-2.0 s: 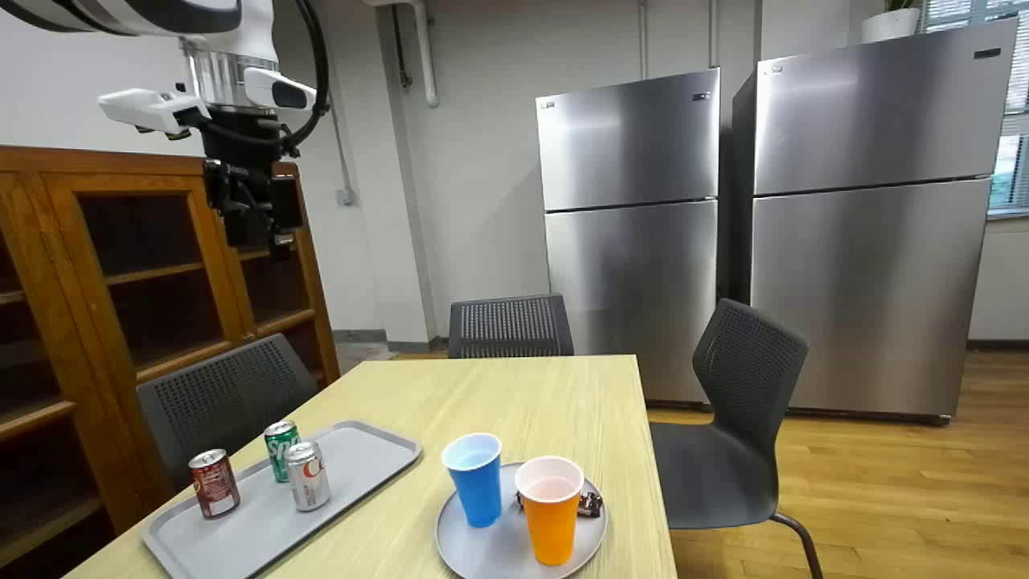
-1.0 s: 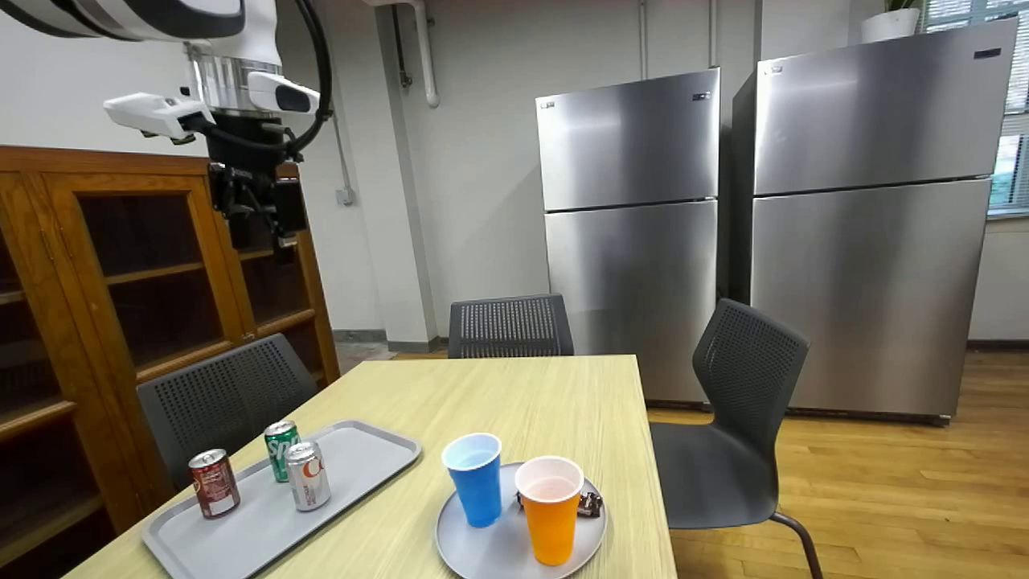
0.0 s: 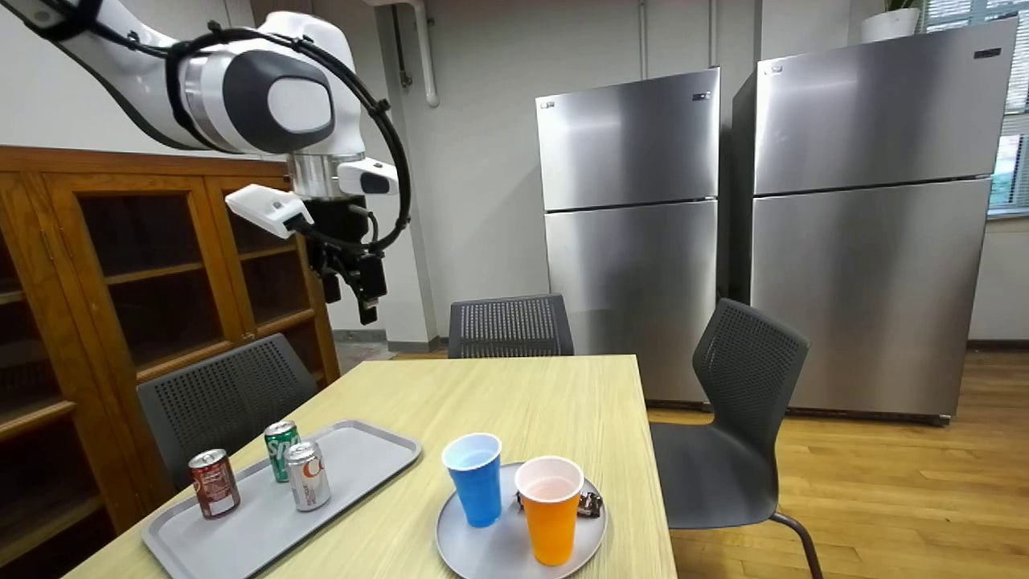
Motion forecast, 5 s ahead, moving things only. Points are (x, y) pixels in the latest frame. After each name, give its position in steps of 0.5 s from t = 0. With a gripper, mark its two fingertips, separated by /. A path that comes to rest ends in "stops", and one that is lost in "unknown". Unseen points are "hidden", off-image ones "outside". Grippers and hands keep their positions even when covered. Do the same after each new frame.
blue plastic cup: (476, 479) (476, 479) (476, 479) (476, 479) (476, 479) (476, 479) (476, 479) (476, 479) (476, 479) (479, 473) (477, 437)
gripper: (371, 320)/(335, 302) (408, 346)/(372, 330) (432, 370)/(396, 355) (457, 387)/(425, 373) (471, 409)/(440, 395) (473, 428)/(444, 414) (474, 441)/(445, 428) (478, 451)/(450, 438) (474, 455)/(459, 448) (470, 449)/(468, 448) (467, 413)/(466, 412)

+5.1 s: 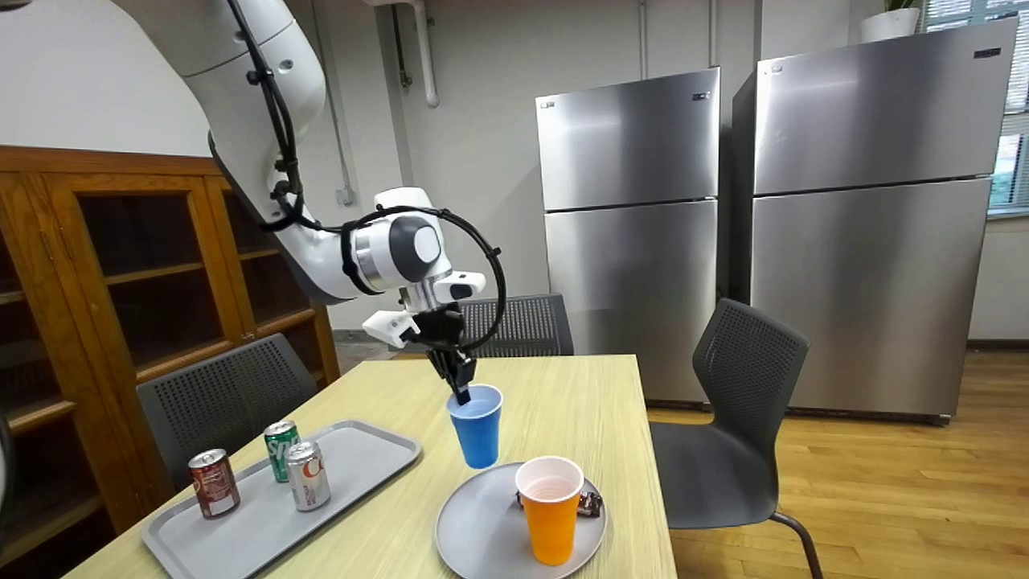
gripper: (466, 402)/(464, 401) (454, 386)/(453, 385) (452, 392)/(450, 391) (456, 401)/(455, 401) (464, 404)/(454, 401) (470, 384)/(445, 377) (481, 368)/(455, 359) (495, 386)/(470, 373) (514, 422)/(490, 404) (526, 459)/(504, 436) (540, 486)/(519, 460)

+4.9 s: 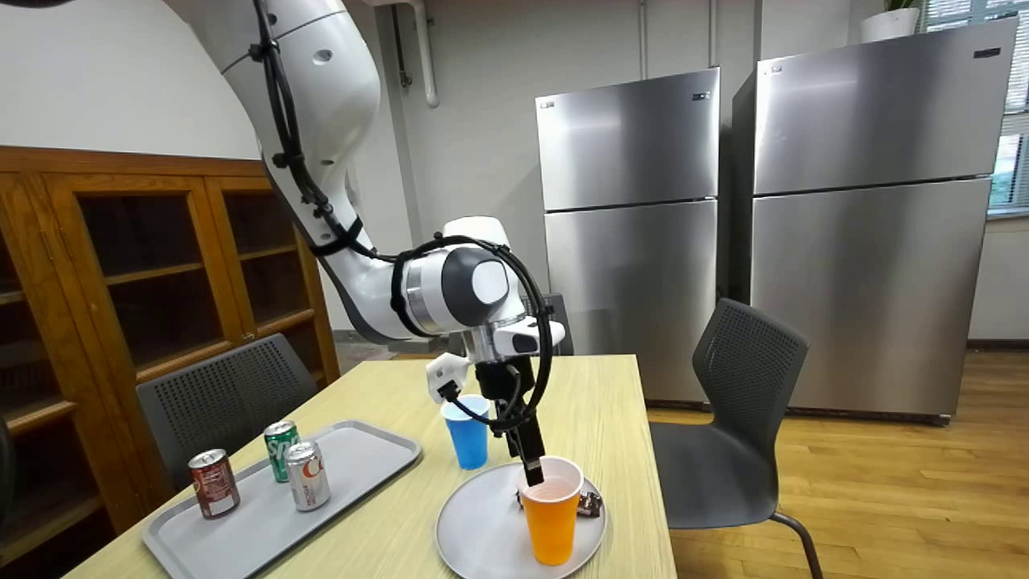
orange plastic cup: (550, 510) (552, 512) (555, 513) (542, 506) (500, 480) (458, 454) (422, 454) (389, 475) (357, 496) (352, 513) (365, 525)
gripper: (539, 483)/(518, 457) (548, 499)/(529, 474) (550, 496)/(542, 487) (547, 485)/(546, 484) (519, 447)/(518, 446) (460, 422)/(460, 421) (397, 428)/(395, 428) (352, 450)/(351, 450) (335, 473)/(334, 473) (332, 495)/(331, 495) (351, 502)/(350, 502)

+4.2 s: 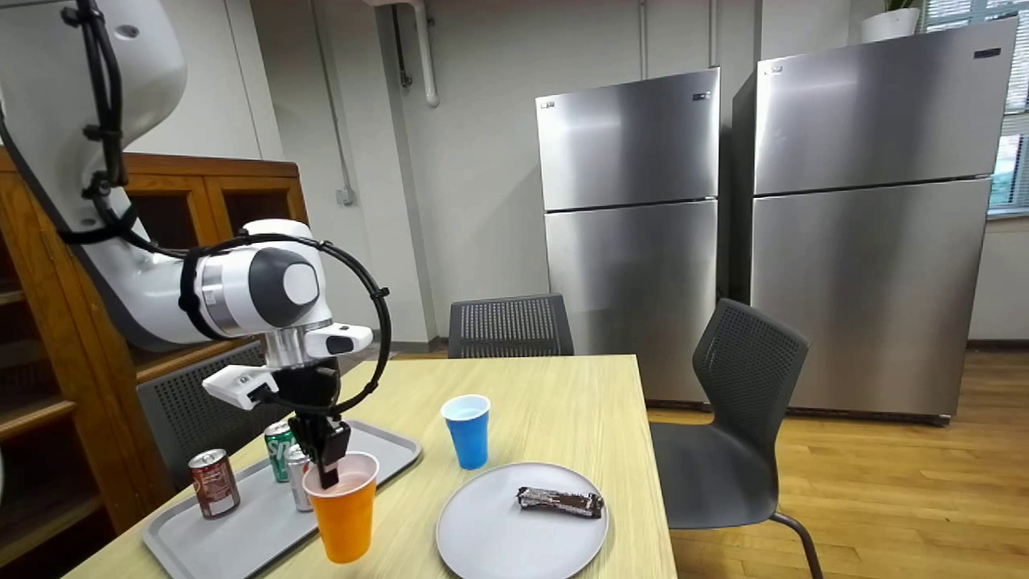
orange plastic cup: (344, 505) (357, 518) (370, 530) (383, 542) (386, 548) stops
gripper: (332, 484)/(330, 483) (339, 497)/(337, 497) (358, 508)/(356, 508) (368, 523)/(366, 523) (375, 530)/(366, 527) (389, 507)/(362, 498) (406, 474)/(380, 457) (458, 460)/(435, 440) (502, 475)/(481, 453) (526, 490)/(511, 465) (541, 497)/(529, 471)

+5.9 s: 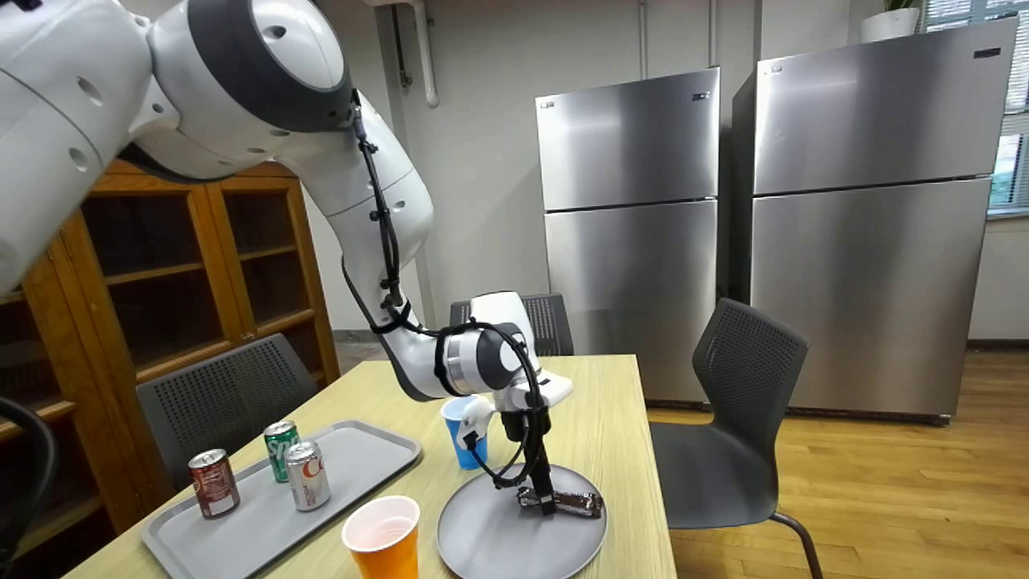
brown wrapped snack bar: (559, 502) (563, 495) (562, 488) (552, 476) (537, 459) (519, 448) (491, 443) (449, 448) (419, 463) (399, 482) (401, 490)
gripper: (552, 512)/(543, 486) (552, 503)/(549, 492) (556, 500)/(554, 494) (542, 487)/(540, 482) (526, 467)/(525, 462) (512, 457)/(510, 453) (483, 453)/(480, 449) (443, 456)/(440, 452) (404, 475)/(401, 471) (392, 491)/(389, 488) (393, 504)/(389, 501)

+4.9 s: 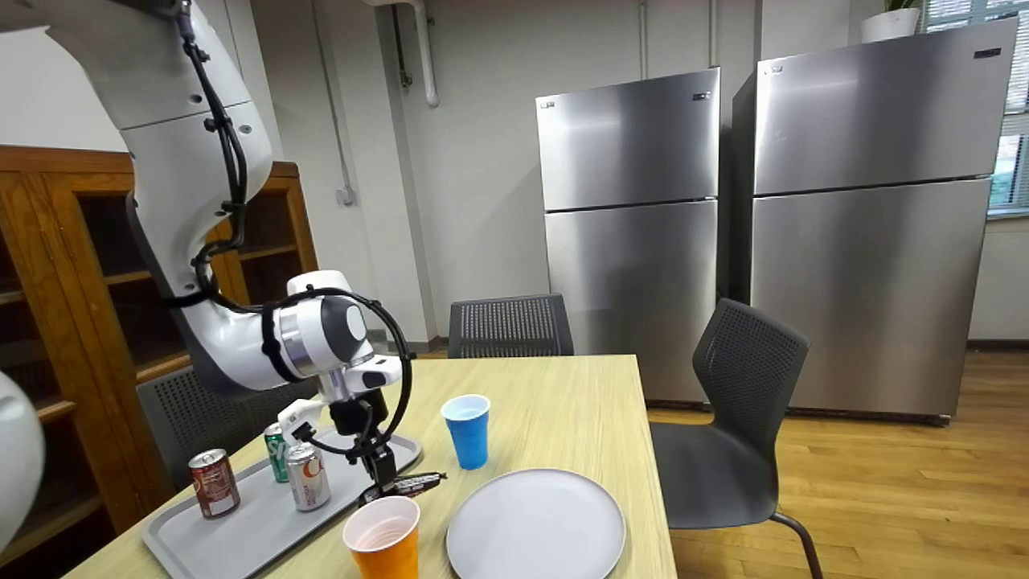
brown wrapped snack bar: (400, 489) (402, 493) (408, 524) stops
gripper: (393, 501)/(389, 498) (394, 506)/(390, 503) (399, 505)/(391, 498) (400, 484)/(380, 470) (373, 450)/(350, 436) (342, 420)/(314, 407) (320, 413)/(287, 404) (320, 413)/(287, 404) (318, 416)/(285, 408) (306, 428)/(268, 423) (311, 441)/(269, 439)

